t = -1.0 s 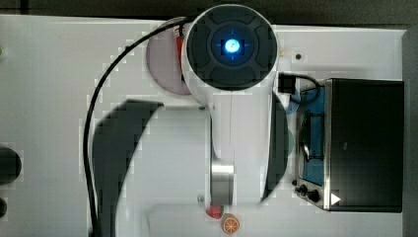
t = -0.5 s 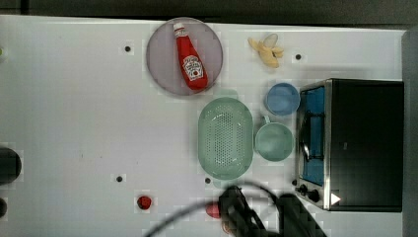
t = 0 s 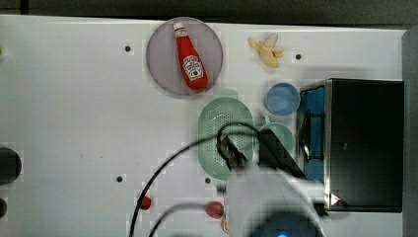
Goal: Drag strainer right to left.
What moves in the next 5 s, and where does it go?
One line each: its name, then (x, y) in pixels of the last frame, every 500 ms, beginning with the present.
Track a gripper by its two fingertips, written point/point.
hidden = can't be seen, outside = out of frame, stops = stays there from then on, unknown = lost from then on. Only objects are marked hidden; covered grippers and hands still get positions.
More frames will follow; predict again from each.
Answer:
green oval strainer: (225, 138) (225, 138) (225, 138) (225, 138) (223, 136) (214, 133) (189, 140) (165, 144) (151, 142) (133, 137) (114, 137)
gripper: (257, 188)/(231, 152) (233, 184)/(221, 155) (227, 147)/(221, 118) (215, 162)/(211, 136) (208, 157)/(205, 131) (194, 153)/(192, 127) (168, 161)/(167, 134) (150, 168)/(147, 141) (135, 158)/(134, 132) (116, 153)/(117, 127) (90, 153)/(92, 127)

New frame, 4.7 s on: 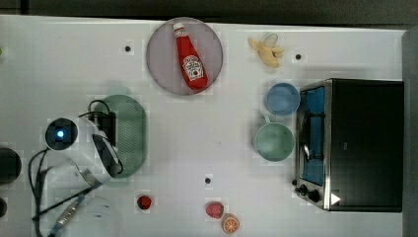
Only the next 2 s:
green oval strainer: (119, 136) (110, 138) (102, 139) stops
gripper: (103, 151)/(104, 126) (88, 155)/(90, 129) (77, 152)/(79, 126) (82, 173)/(81, 142) (113, 161)/(96, 115)

